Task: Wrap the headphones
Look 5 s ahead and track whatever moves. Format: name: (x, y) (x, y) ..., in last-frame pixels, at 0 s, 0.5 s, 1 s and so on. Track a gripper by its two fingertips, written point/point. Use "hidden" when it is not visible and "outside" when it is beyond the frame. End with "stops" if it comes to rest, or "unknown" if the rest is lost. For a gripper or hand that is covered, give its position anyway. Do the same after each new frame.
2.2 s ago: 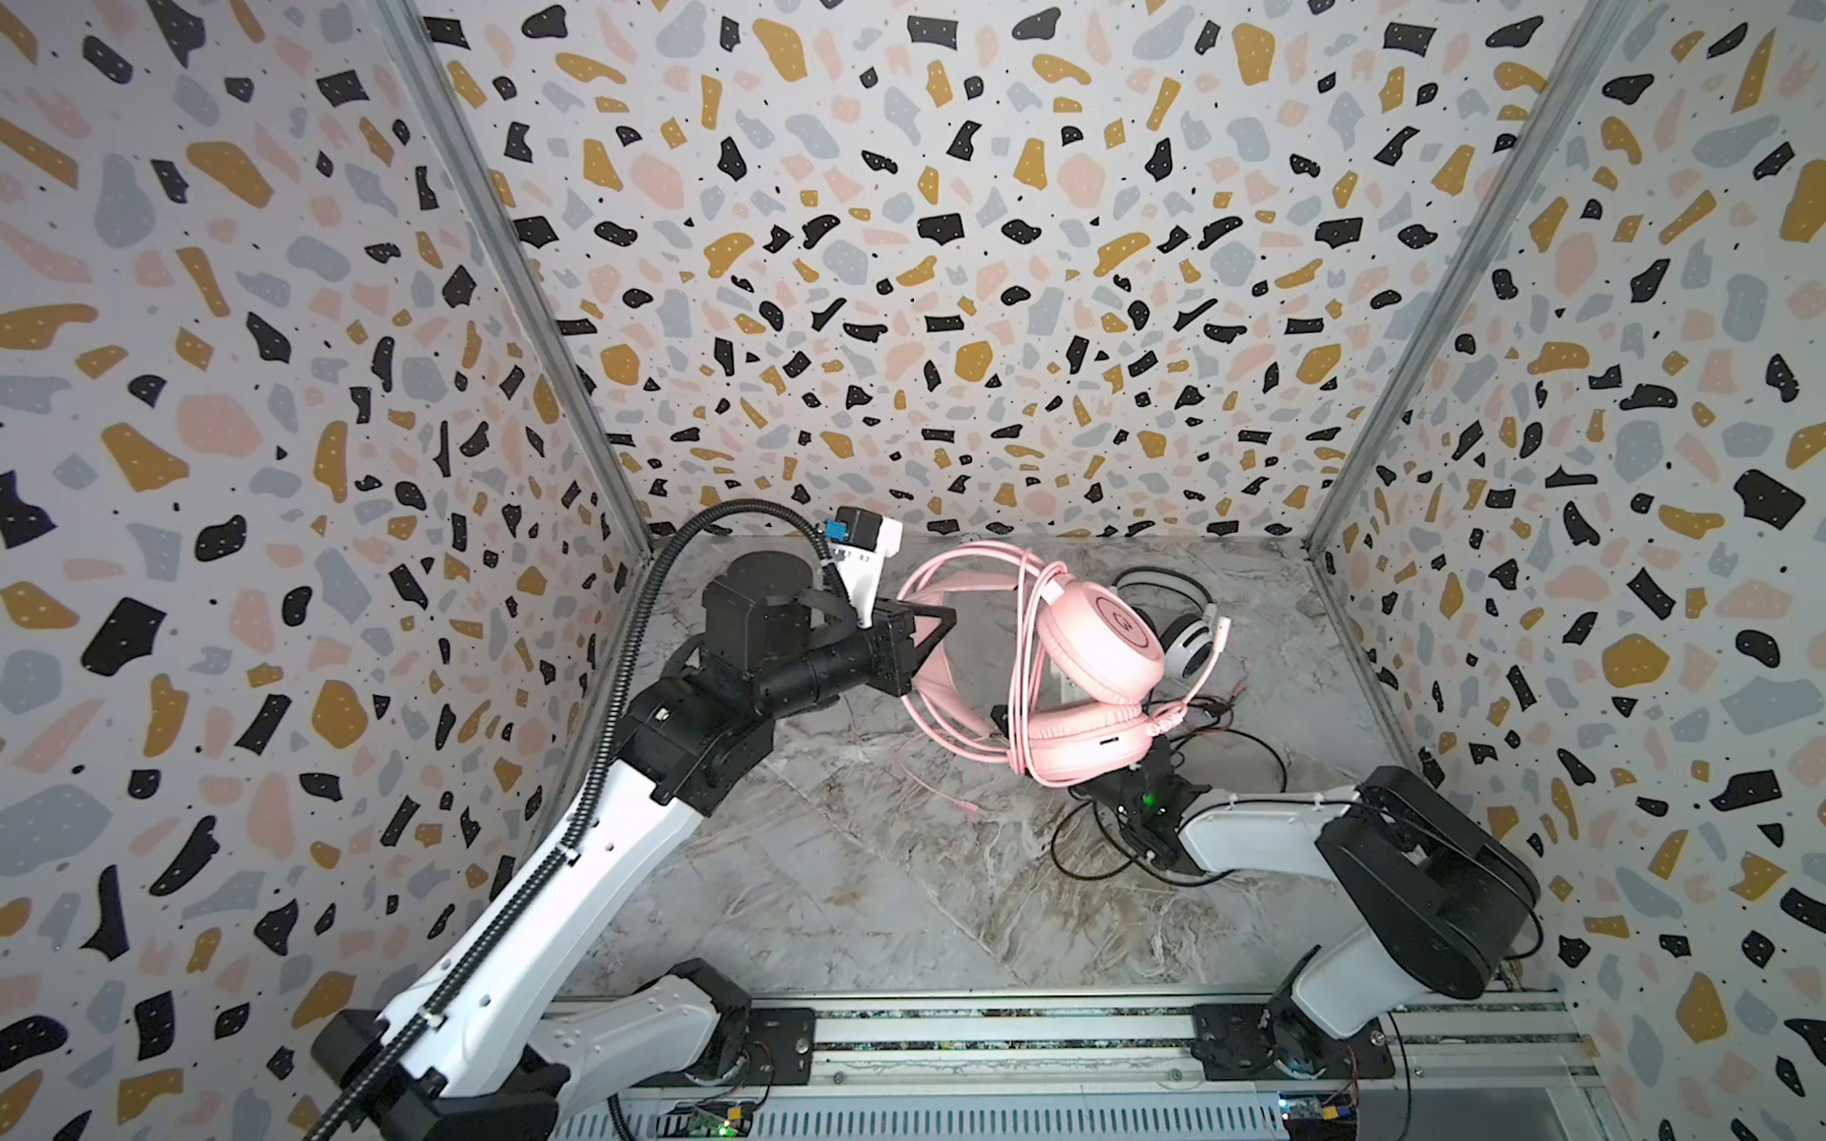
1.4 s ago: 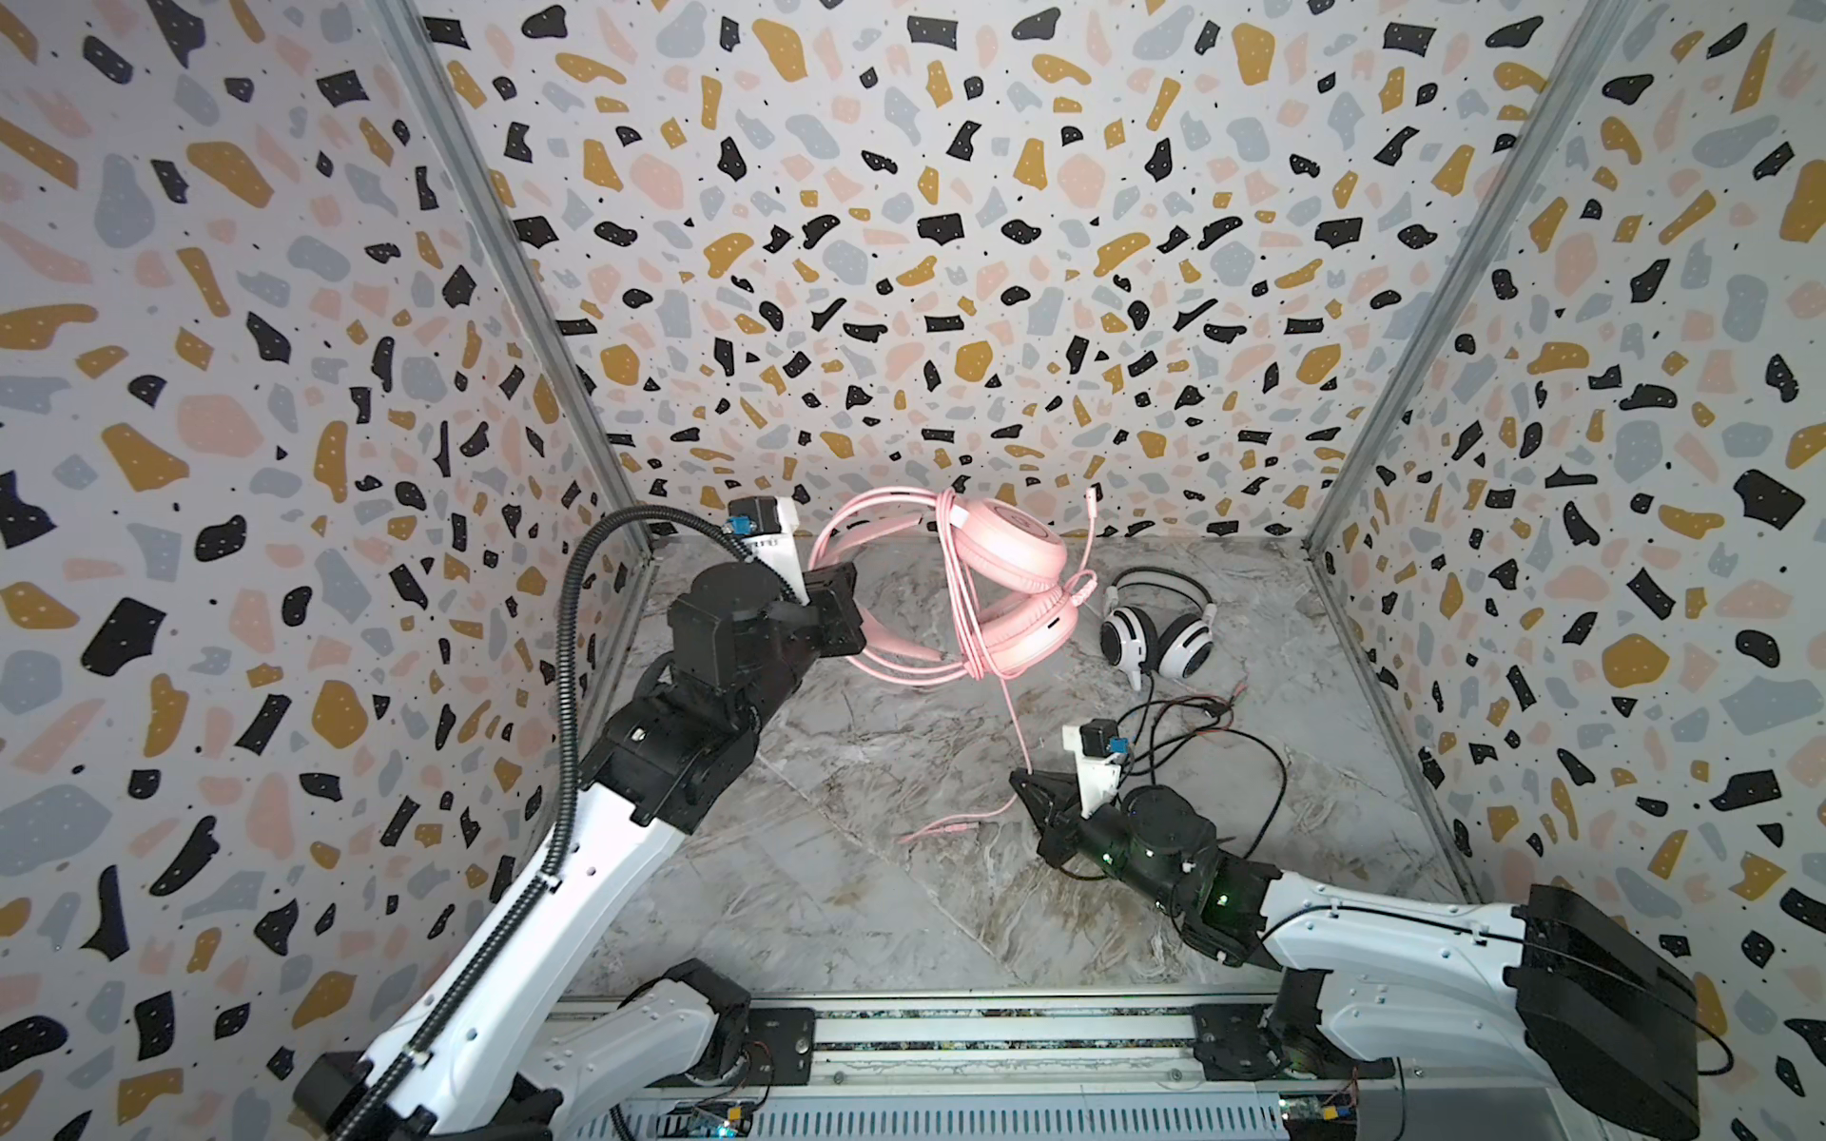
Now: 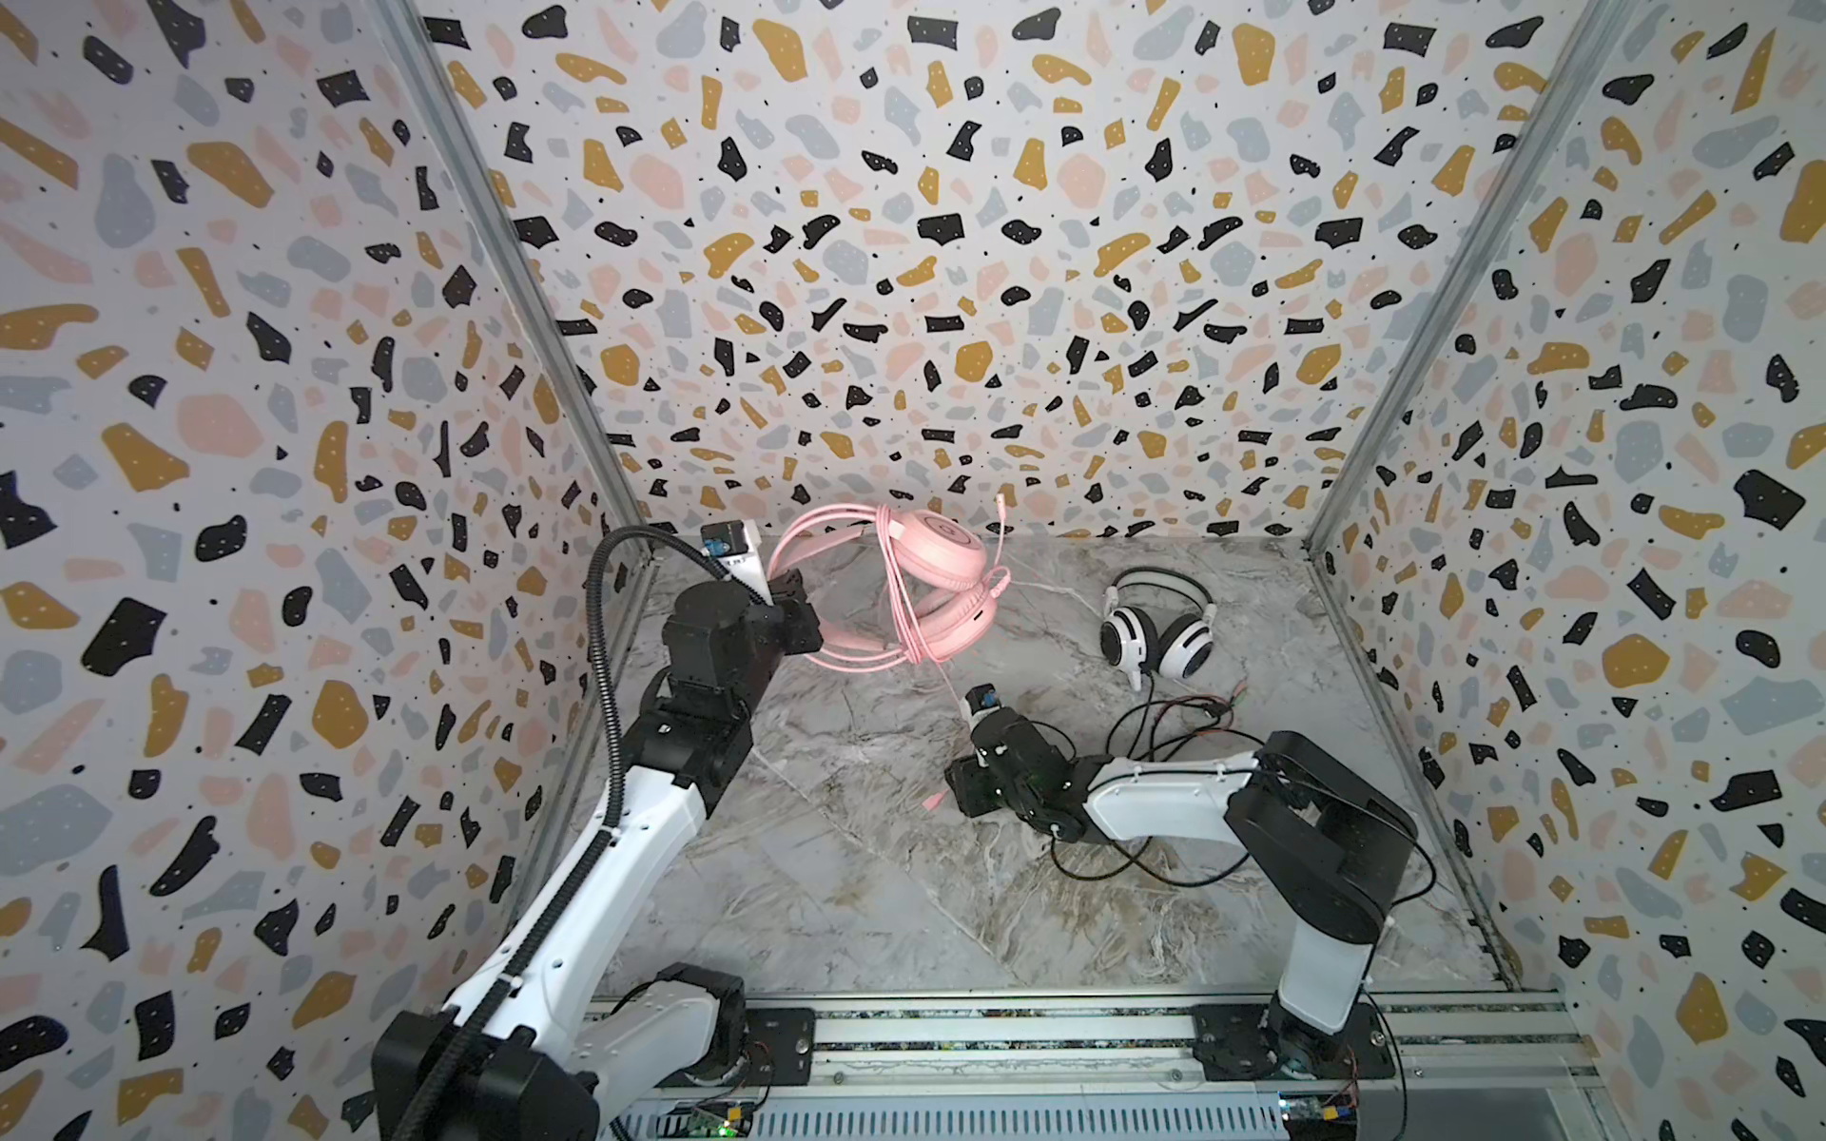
pink headphones with cable: (896, 588) (839, 561) (824, 551) (822, 551) (813, 548) (790, 548) (781, 557) (783, 570) (793, 590) (842, 607) (922, 635)
robot's left gripper: (791, 574)/(795, 573) (734, 570)/(738, 568) (734, 560)/(737, 559) (736, 561)/(740, 560) (729, 559)/(733, 557) (710, 569)/(714, 567) (694, 582)/(697, 580) (695, 602)/(699, 599) (709, 626)/(712, 623) (752, 616)/(756, 614) (830, 628)/(835, 627)
robot's right gripper: (949, 772)/(978, 763) (927, 709)/(955, 700) (887, 703)/(910, 688) (848, 700)/(868, 685) (862, 725)/(863, 725) (918, 759)/(919, 758) (966, 814)/(967, 812) (1016, 788)/(1018, 786) (1027, 767)/(1028, 765) (1035, 713)/(1037, 711) (1050, 667)/(1052, 665)

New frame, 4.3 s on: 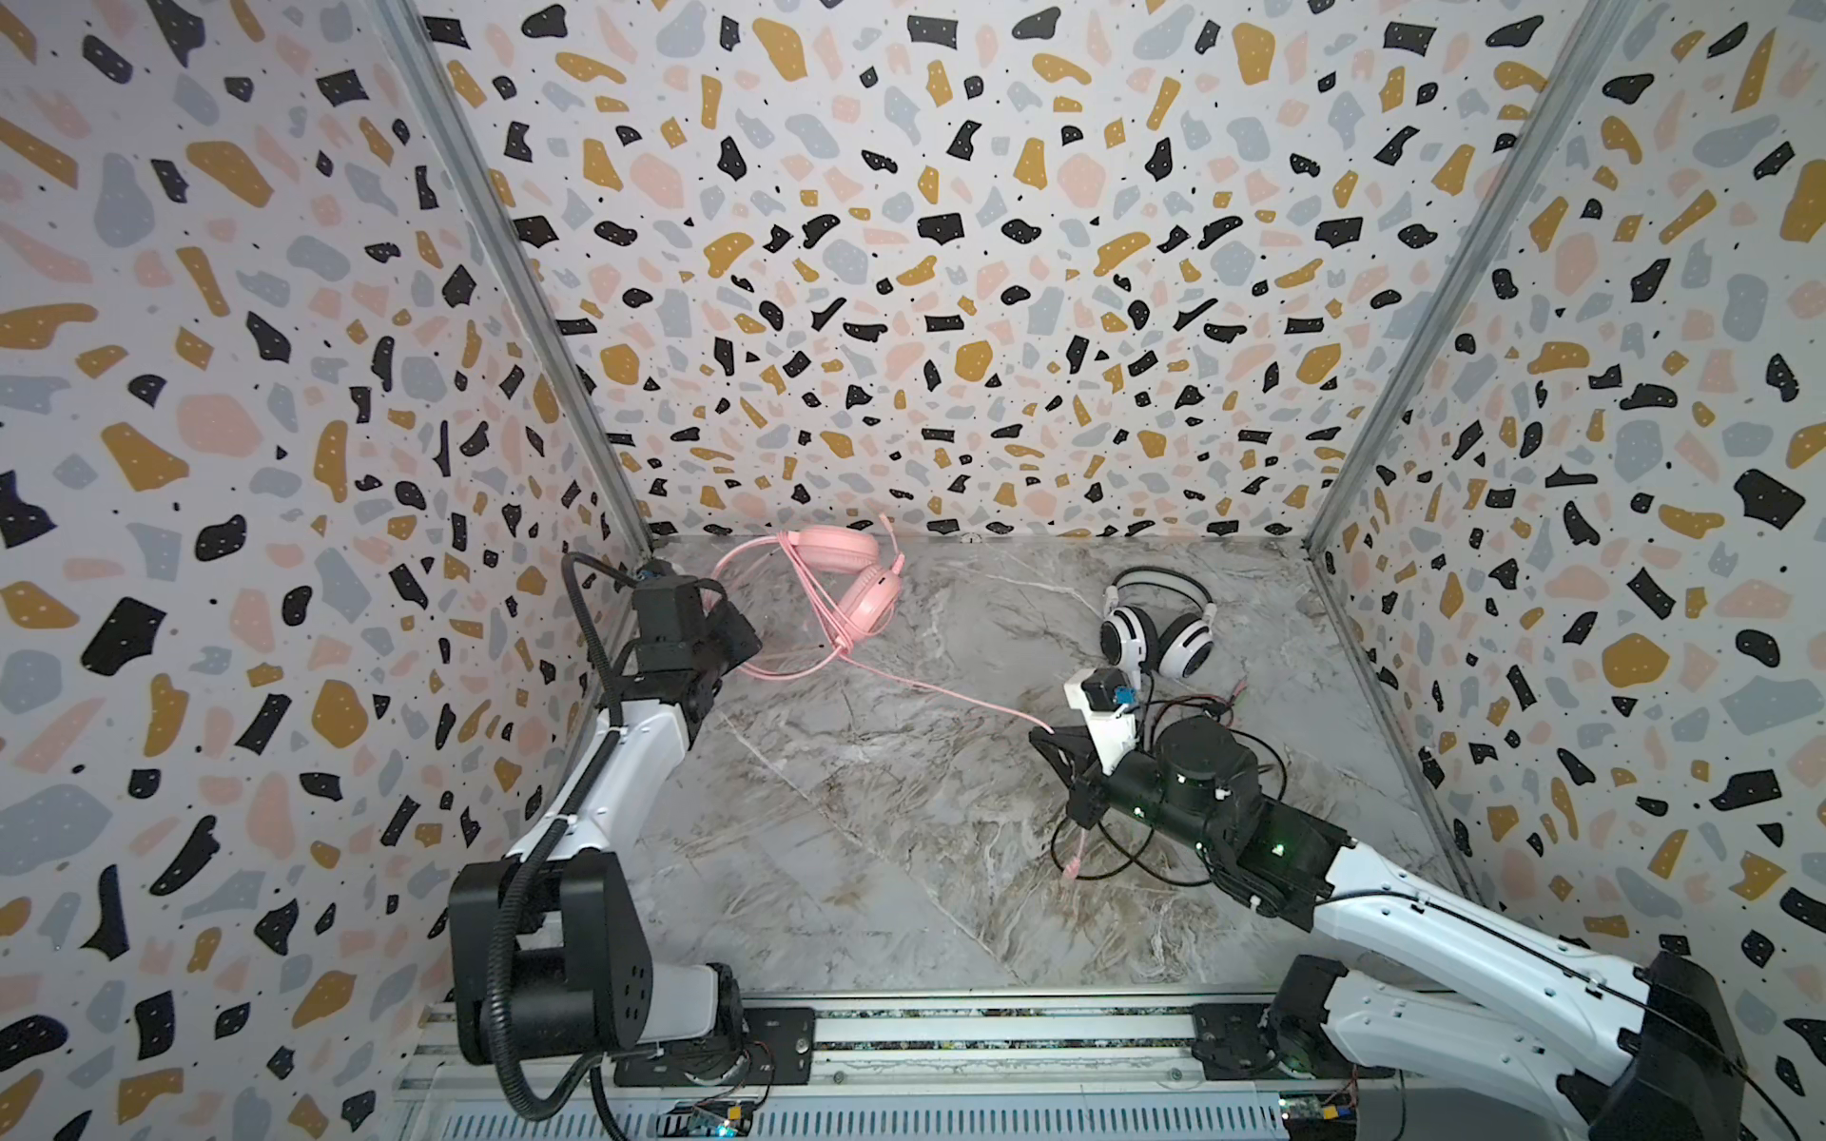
pink headphones with cable: (810, 596) (890, 624) (962, 656) (1017, 685) (1035, 695) (1040, 710) (1041, 714) (1048, 723) (1050, 723) (1049, 720) (1029, 691)
robot's left gripper: (730, 628)/(734, 626) (800, 620)/(804, 619) (862, 630)/(866, 630) (921, 642)/(925, 643) (953, 640)/(956, 642) (971, 647)/(975, 649) (971, 657)/(975, 659) (978, 650)/(981, 653) (983, 646)/(986, 649) (985, 644)/(988, 646) (960, 628)/(963, 630)
robot's right gripper: (1032, 735)/(1034, 733) (1043, 684)/(1045, 682) (1064, 634)/(1067, 632) (1091, 570)/(1094, 569) (1102, 567)/(1105, 566) (1099, 563)/(1102, 562) (1093, 615)/(1096, 614) (1076, 643)/(1085, 636) (1047, 682)/(1055, 669) (1028, 701)/(1033, 692) (1033, 720)/(1034, 718)

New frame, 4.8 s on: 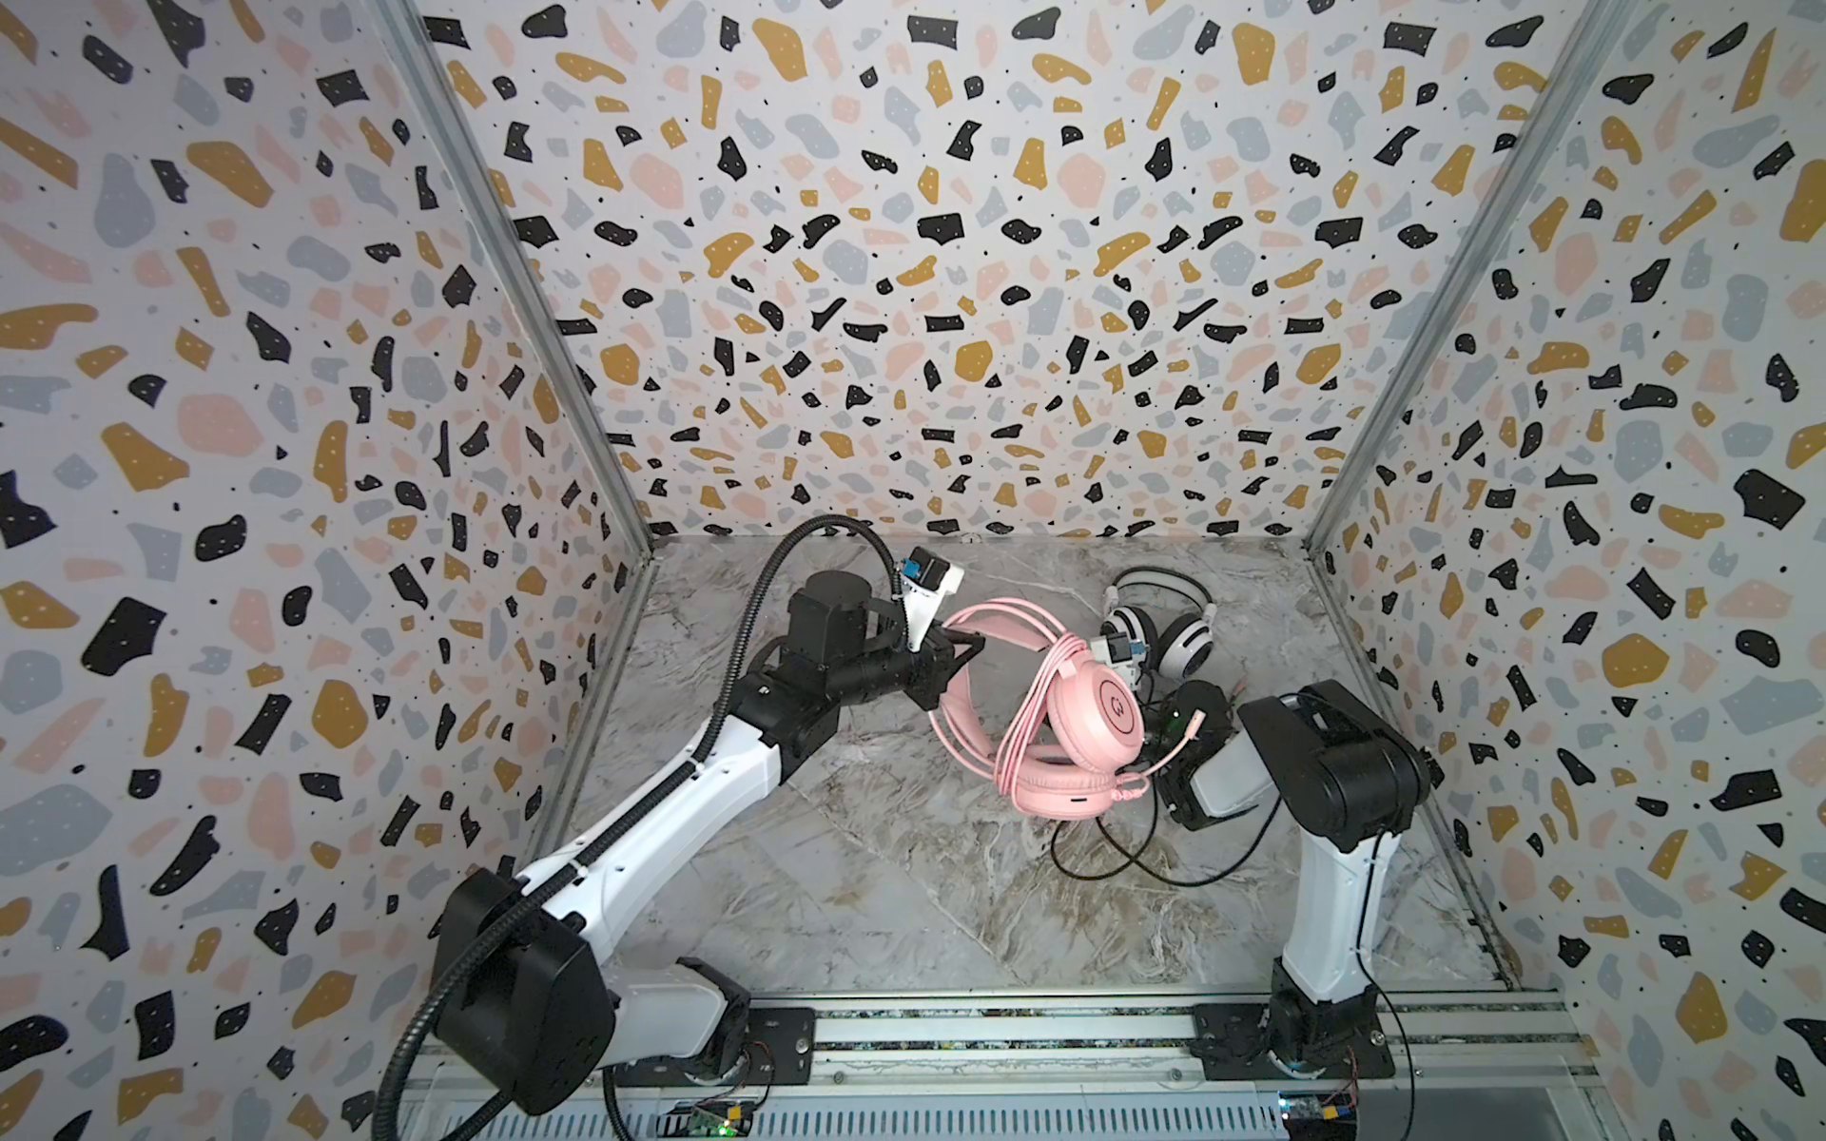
pink headphones with cable: (1047, 716) (1001, 653) (959, 650) (939, 636) (964, 633) (983, 638) (996, 652) (1003, 663) (1011, 662) (1015, 662) (1030, 696)
robot's left gripper: (978, 638)/(982, 641) (914, 612)/(918, 613) (861, 628)/(866, 627) (845, 627)/(849, 627) (879, 619)/(883, 619) (901, 624)/(905, 625) (919, 630)/(923, 631) (940, 640)/(944, 641) (946, 628)/(950, 630) (943, 618)/(947, 619) (952, 650)/(956, 652)
robot's right gripper: (1031, 707)/(1032, 705) (1015, 764)/(1016, 761) (977, 787)/(980, 784) (917, 761)/(924, 755) (939, 711)/(949, 704) (963, 701)/(970, 691) (958, 712)/(962, 700) (962, 711)/(963, 699) (968, 697)/(971, 686) (971, 675)/(976, 662) (956, 632)/(961, 621)

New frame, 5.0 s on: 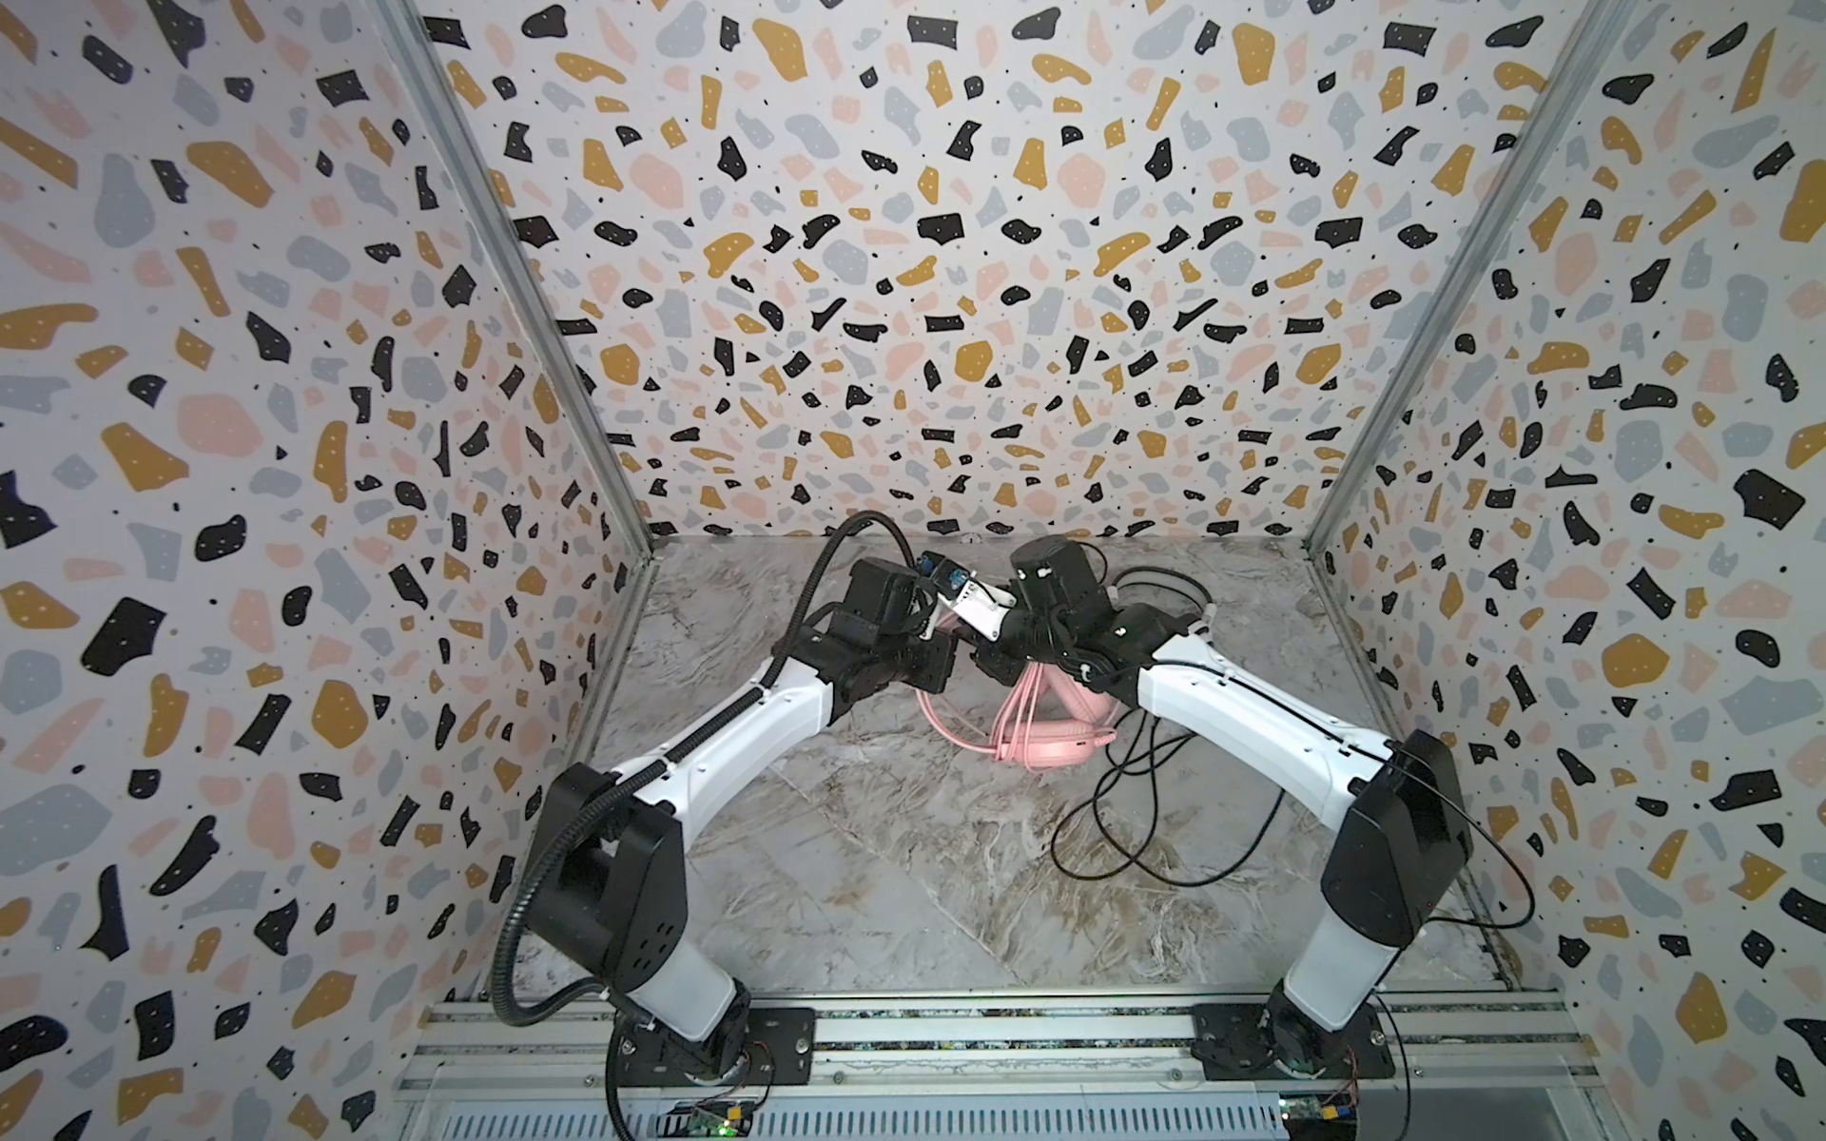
pink headphones with cable: (1030, 696) (1030, 706) (1029, 676) (1027, 646) (1027, 651) (1027, 656) (1027, 656) (1016, 636) (994, 658) (974, 679) (966, 702)
robot's left gripper: (952, 650)/(956, 652) (954, 661)/(957, 663) (940, 634)/(944, 635) (944, 620)/(949, 620) (944, 628)/(948, 628) (945, 632)/(949, 633) (944, 629)/(948, 629) (931, 625)/(934, 624) (903, 646)/(907, 645) (889, 677)/(893, 675) (885, 709)/(889, 708)
robot's right gripper: (956, 632)/(961, 621) (1034, 629)/(1045, 617) (1136, 692)/(1170, 683) (1050, 742)/(1074, 715) (1025, 712)/(1044, 684) (1006, 707)/(1017, 679) (1006, 692)/(1013, 677) (1009, 725)/(1012, 719) (987, 782)/(992, 776) (1009, 803)/(1014, 796) (974, 794)/(982, 786)

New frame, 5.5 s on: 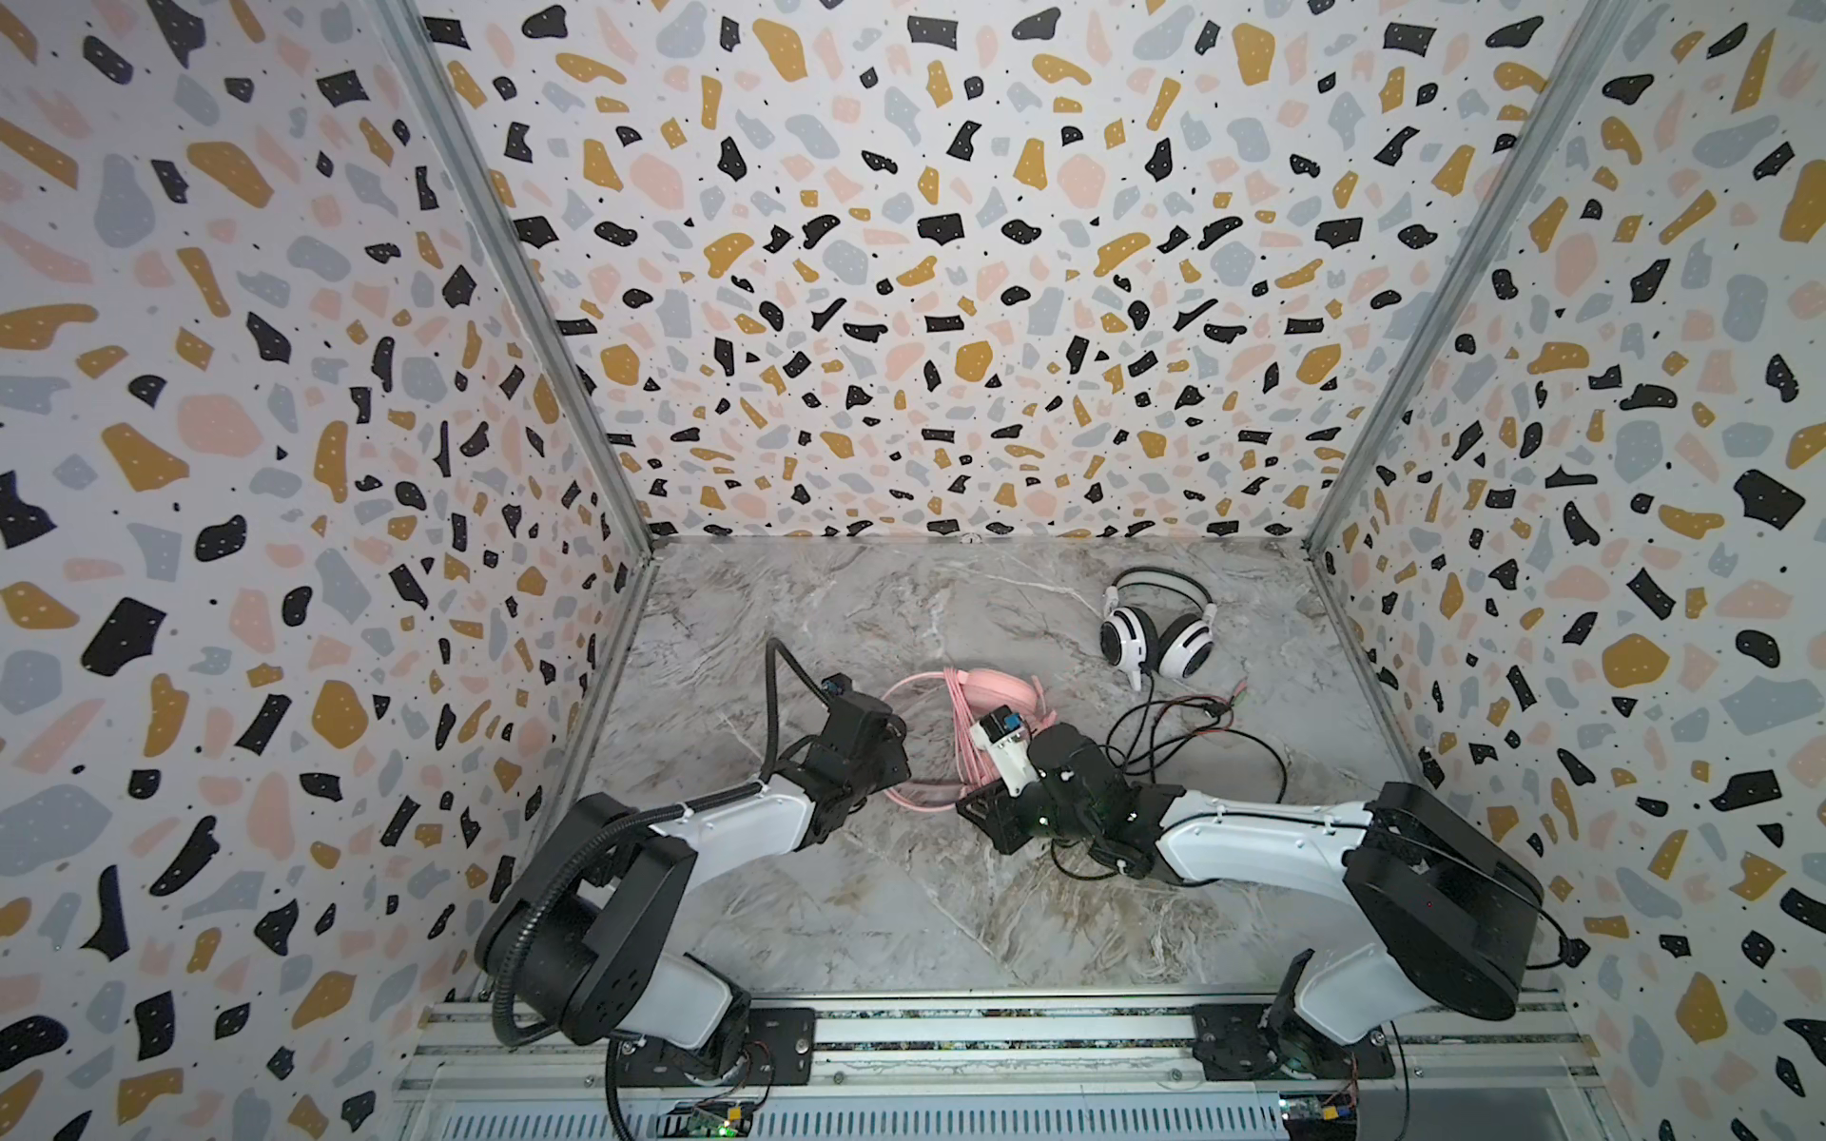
pink headphones with cable: (962, 736) (947, 742) (939, 736) (941, 736) (944, 736) (944, 731) (944, 726) (944, 719) (922, 656) (895, 608) (893, 613)
robot's left gripper: (889, 753)/(892, 752) (880, 767)/(883, 765) (878, 774)/(882, 772) (881, 774)/(885, 772) (875, 768)/(878, 767) (865, 760)/(869, 759) (876, 757)/(880, 756) (882, 747)/(886, 746) (861, 690)/(865, 688) (844, 654)/(862, 638) (803, 661)/(839, 639)
robot's right gripper: (959, 803)/(967, 798) (943, 788)/(951, 787) (933, 775)/(940, 776) (934, 782)/(942, 781) (930, 791)/(939, 787) (912, 773)/(921, 768) (924, 789)/(943, 775) (954, 794)/(976, 778) (1034, 779)/(1058, 767) (1106, 773)/(1132, 768) (1192, 701)/(1236, 715)

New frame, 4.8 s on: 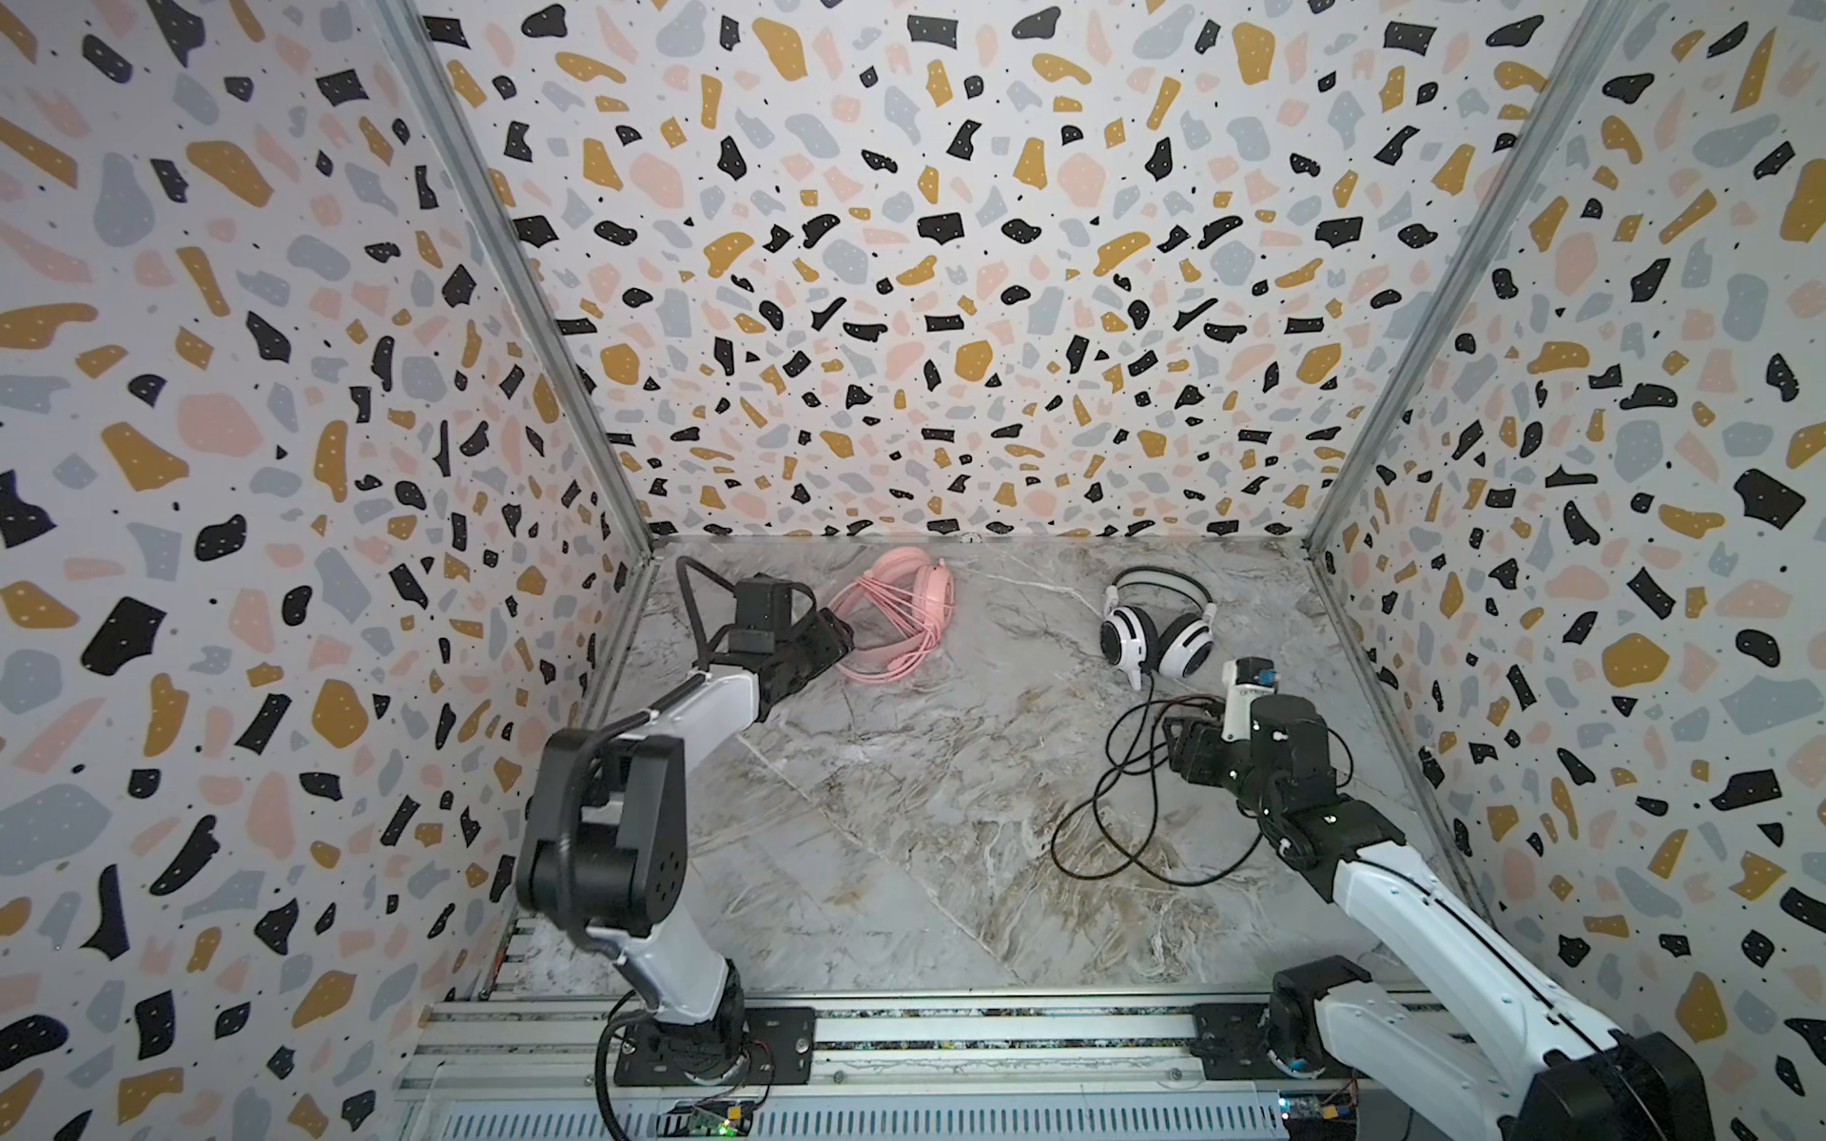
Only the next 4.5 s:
black and white headphones with cable: (1155, 628) (1155, 628) (1145, 646) (1132, 670) (1118, 693) (1081, 719) (1044, 745) (1062, 751) (1081, 757) (1084, 759)
robot's left gripper: (817, 656)/(851, 632) (794, 675)/(835, 661) (794, 703)/(836, 694) (793, 706)/(836, 697) (796, 706)/(838, 697) (905, 675)/(948, 678) (952, 641)/(995, 653) (950, 657)/(990, 673) (934, 657)/(977, 671) (930, 671)/(972, 685)
robot's right gripper: (1166, 723)/(1208, 730) (1208, 612)/(1252, 636) (1157, 599)/(1201, 621) (1163, 621)/(1190, 630) (1160, 655)/(1174, 658) (1122, 668)/(1136, 665) (1085, 690)/(1100, 686) (1083, 673)/(1096, 670) (1122, 678)/(1168, 675) (1095, 739)/(1144, 729)

